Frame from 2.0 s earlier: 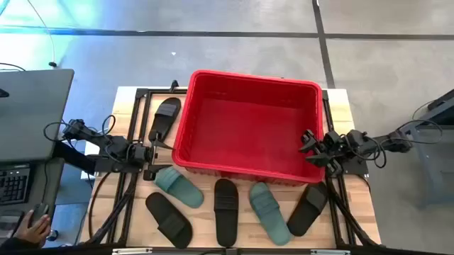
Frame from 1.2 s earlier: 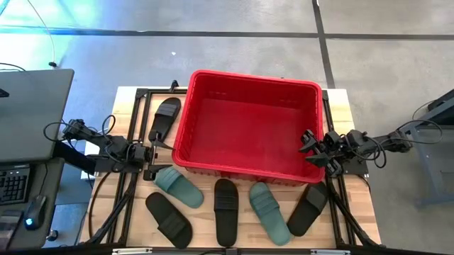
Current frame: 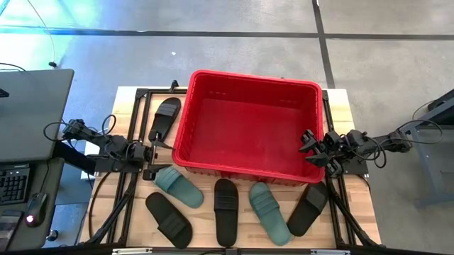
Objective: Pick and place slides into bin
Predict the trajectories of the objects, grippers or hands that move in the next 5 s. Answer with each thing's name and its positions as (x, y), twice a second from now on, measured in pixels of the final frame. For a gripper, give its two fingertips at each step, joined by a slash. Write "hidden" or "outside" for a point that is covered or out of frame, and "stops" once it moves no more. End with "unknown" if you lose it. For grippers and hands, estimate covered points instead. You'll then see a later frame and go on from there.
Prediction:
left gripper: (174, 149)/(172, 166) (155, 130)/(155, 148) (155, 102)/(155, 126) (163, 103)/(161, 134) (162, 99)/(162, 132) (162, 96)/(162, 128) (162, 100)/(161, 129) (151, 97)/(157, 119) (156, 103)/(156, 124) stops
right gripper: (299, 150)/(306, 159) (299, 150)/(306, 159) (299, 150)/(306, 159) (300, 146)/(306, 154) (305, 130)/(309, 136) (308, 120)/(313, 128) (283, 137)/(287, 145) (262, 150)/(266, 157) (261, 148)/(265, 155) stops

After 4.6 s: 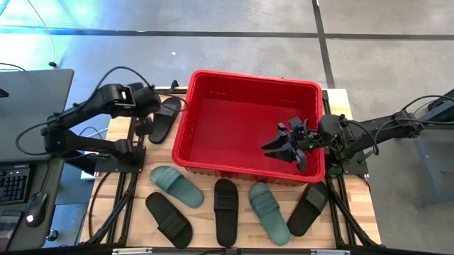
black slide sandal: (165, 120) (165, 120) (165, 120) (165, 120) (165, 120) (165, 120) (167, 119) (168, 117) (167, 118) (165, 88) (197, 92)
left gripper: (160, 105)/(156, 126) (155, 104)/(152, 124) (151, 103)/(148, 122) (157, 106)/(152, 125) (167, 108)/(160, 123) (169, 109)/(162, 123) (170, 108)/(165, 122) (171, 108)/(166, 119) (170, 111)/(167, 116) (167, 81)/(165, 87) (197, 86)/(194, 93)

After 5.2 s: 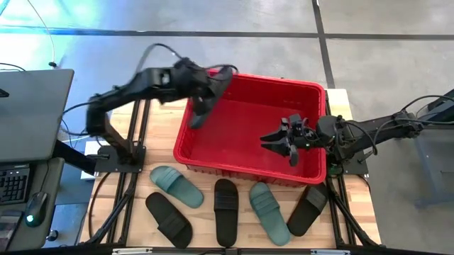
black slide sandal: (211, 98) (223, 110) (220, 115) (218, 119) stops
left gripper: (211, 92)/(208, 98) (224, 105)/(222, 110) (221, 109)/(219, 114) (222, 108)/(219, 116) (226, 104)/(222, 118) (227, 105)/(223, 122) (220, 121)/(216, 137) (211, 141)/(205, 159) (204, 159)/(196, 175) (206, 158)/(202, 172) (207, 158)/(205, 171)
right gripper: (260, 138)/(261, 145) (260, 140)/(260, 146) (260, 141)/(260, 147) (261, 150)/(263, 157) (264, 163)/(268, 171) (268, 180)/(273, 189) (274, 210)/(278, 225) (286, 228)/(293, 245) (298, 224)/(309, 239) (301, 213)/(315, 225) (301, 202)/(317, 212)

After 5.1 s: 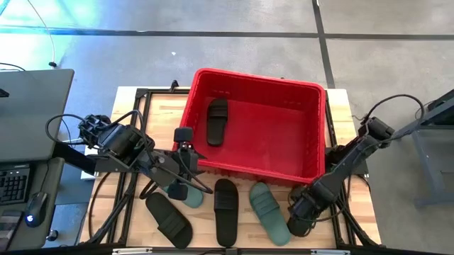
black slide sandal: (308, 208) (308, 208) (305, 220) (301, 231) (275, 226) (250, 143) (245, 118) (242, 118) (240, 119) stops
left gripper: (207, 158)/(205, 171) (207, 158)/(206, 171) (207, 159)/(205, 172) (207, 161)/(205, 173) (208, 161)/(206, 174) (213, 163)/(211, 177) (214, 163)/(213, 176) (214, 162)/(213, 176) (213, 163)/(213, 177) (208, 167)/(211, 182) (203, 184)/(201, 202)
right gripper: (301, 200)/(317, 210) (305, 200)/(314, 207) (302, 212)/(311, 217) (300, 223)/(307, 227) (271, 219)/(276, 224) (247, 138)/(251, 144) (242, 113)/(248, 116) (239, 112)/(245, 115) (236, 113)/(244, 116) (229, 117)/(239, 123) (232, 146)/(250, 148)

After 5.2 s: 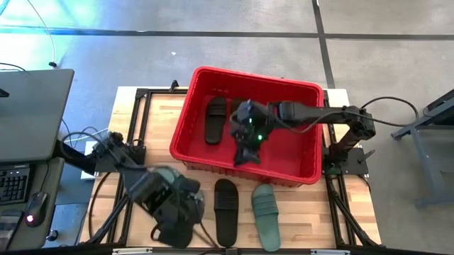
black slide sandal: (226, 212) (226, 212) (226, 212) (226, 210) (223, 200) (223, 201) (223, 202) (232, 197) (244, 190) (252, 161) (257, 118)
left gripper: (201, 195)/(194, 214) (192, 208)/(177, 222) (191, 210)/(176, 224) stops
right gripper: (236, 164)/(258, 163) (250, 207)/(272, 215) (234, 203)/(248, 215) (221, 199)/(229, 212) (221, 194)/(226, 201) (221, 196)/(226, 203) (220, 196)/(225, 203) (230, 190)/(235, 197) (242, 183)/(247, 190) (250, 154)/(254, 161) (254, 111)/(259, 118)

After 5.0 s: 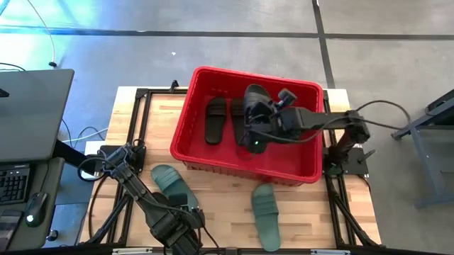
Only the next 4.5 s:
black slide sandal: (257, 118) (284, 115) (289, 127) (289, 131) stops
left gripper: (188, 211)/(172, 225) (189, 209)/(174, 223) (192, 208)/(176, 222) (193, 209)/(178, 223) (194, 210)/(179, 225) (195, 211)/(179, 225) (194, 213)/(178, 227) (188, 219)/(174, 231) (181, 227)/(168, 235) (182, 227)/(169, 235)
right gripper: (254, 111)/(259, 118) (281, 110)/(286, 115) (287, 121)/(292, 125) (287, 124)/(293, 128) (282, 124)/(293, 131) (272, 134)/(283, 143) (263, 154)/(269, 165) (258, 181)/(261, 194) (256, 193)/(270, 208) (255, 194)/(269, 210)

